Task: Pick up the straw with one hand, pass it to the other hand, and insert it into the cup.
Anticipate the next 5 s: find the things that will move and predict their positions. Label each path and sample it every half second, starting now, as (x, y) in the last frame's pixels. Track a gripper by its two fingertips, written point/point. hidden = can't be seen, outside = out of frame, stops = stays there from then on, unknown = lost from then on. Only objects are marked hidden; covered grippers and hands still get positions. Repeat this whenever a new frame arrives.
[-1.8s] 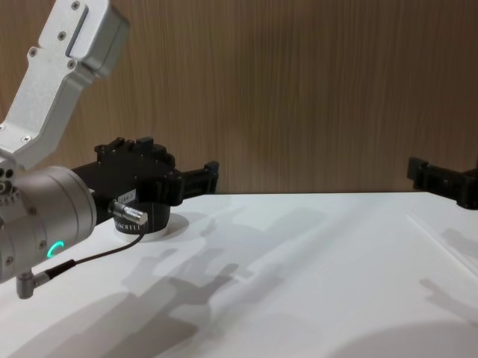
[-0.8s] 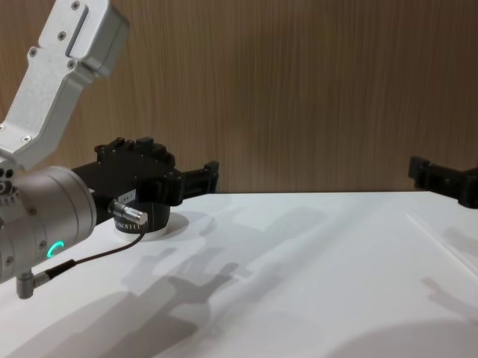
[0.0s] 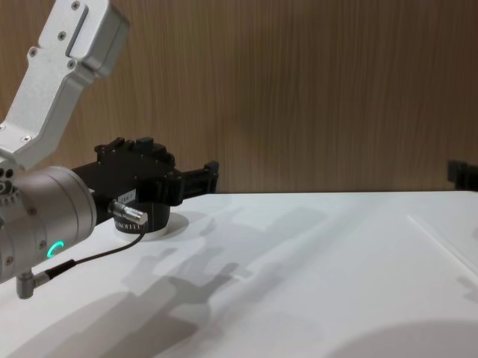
white straw: (447, 248) (447, 248) (447, 248) (447, 248) (447, 248) (447, 248) (447, 249) (444, 251) (438, 243) (428, 196) (406, 113)
right gripper: (452, 172)/(477, 174) (454, 211)/(477, 213) (456, 250)/(477, 251) (455, 260)/(477, 261) (457, 264)/(477, 265) (459, 268)/(477, 269) (463, 271)/(477, 273) (473, 275)/(477, 276) (475, 270)/(477, 270) (464, 225)/(471, 225) (444, 143)/(453, 142)

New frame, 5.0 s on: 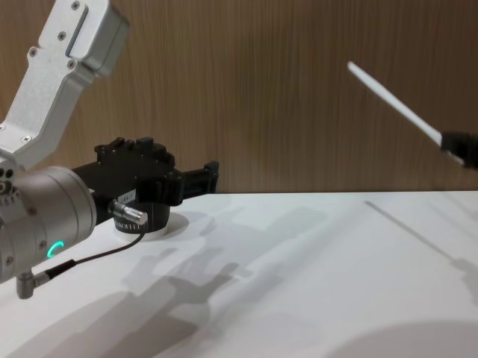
white straw: (406, 113) (371, 51) (341, 1) (326, 3) (317, 2) hidden hidden hidden hidden hidden hidden
left gripper: (146, 151)/(214, 175) (146, 151)/(214, 175) (146, 151)/(214, 175) (145, 149)/(213, 173) (145, 134)/(213, 153) (147, 84)/(213, 87) (152, 30)/(208, 13) outside outside outside outside
right gripper: (444, 143)/(453, 142) (401, 75)/(409, 73) (356, 17)/(364, 14) (308, 0)/(316, 0) (293, 0)/(301, 0) stops

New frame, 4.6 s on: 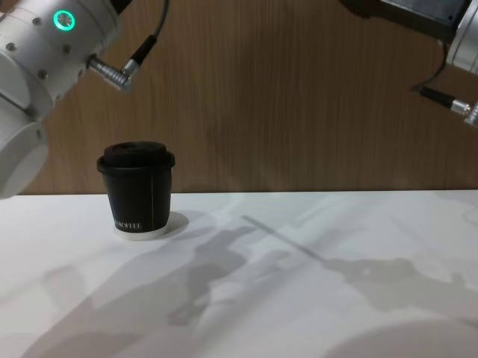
white straw: hidden hidden hidden hidden hidden (297, 2) (287, 2) (256, 3) (209, 3) (156, 4) (97, 5)
right gripper: (291, 0)/(298, 0) (291, 0)/(298, 0) (291, 0)/(298, 0) (291, 0)/(298, 0) (291, 0)/(298, 0) (288, 0)/(303, 0) (284, 0)/(318, 0) (282, 0)/(327, 0) stops

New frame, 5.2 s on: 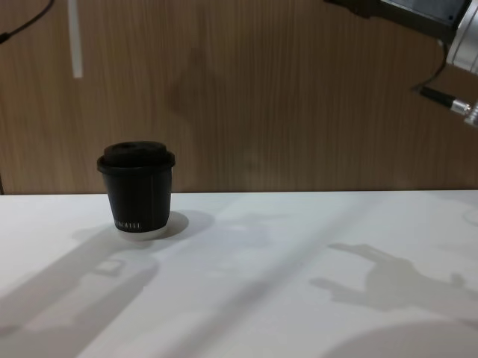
white straw: (72, 6) (49, 15) (50, 28) (61, 36) (71, 41) (79, 40) (86, 34) (92, 31) (102, 36) (129, 49) (135, 52)
left gripper: outside outside (58, 0)/(66, 0) (68, 0)/(76, 0) (78, 4)/(86, 4) (86, 3)/(95, 3) (93, 0)/(101, 0) (99, 0)/(107, 0) (108, 1)/(116, 1) (136, 6)/(145, 6) (142, 8)/(150, 8)

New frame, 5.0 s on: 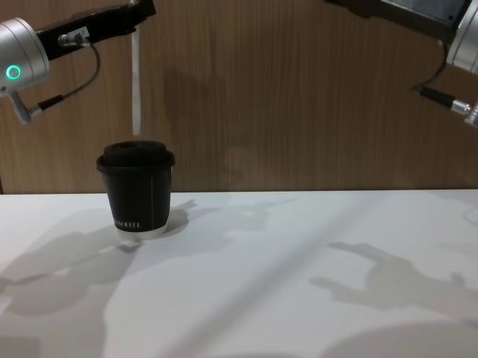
white straw: (135, 52) (131, 51) (131, 59) (130, 63) (129, 67) (128, 71) (128, 75) (130, 80) (129, 127) (128, 143) (128, 143)
left gripper: (142, 8)/(150, 8) (138, 7)/(147, 7) (137, 15)/(146, 15) (136, 19)/(145, 19) (135, 23)/(144, 23) (134, 28)/(143, 28) (133, 32)/(142, 32) (135, 36)/(145, 36) (133, 38)/(155, 37) (118, 21)/(157, 18) (102, 2)/(156, 0)

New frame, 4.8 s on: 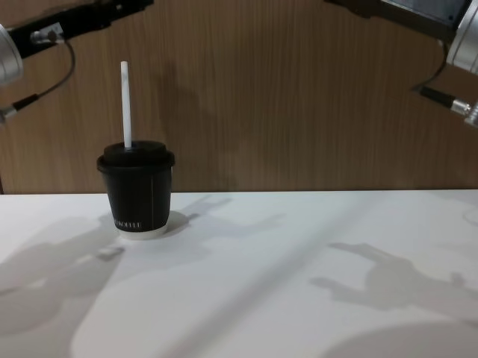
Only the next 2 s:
left gripper: (108, 3)/(155, 0) (95, 0)/(158, 0) (82, 22)/(149, 14) (69, 37)/(142, 25) (64, 41)/(139, 28)

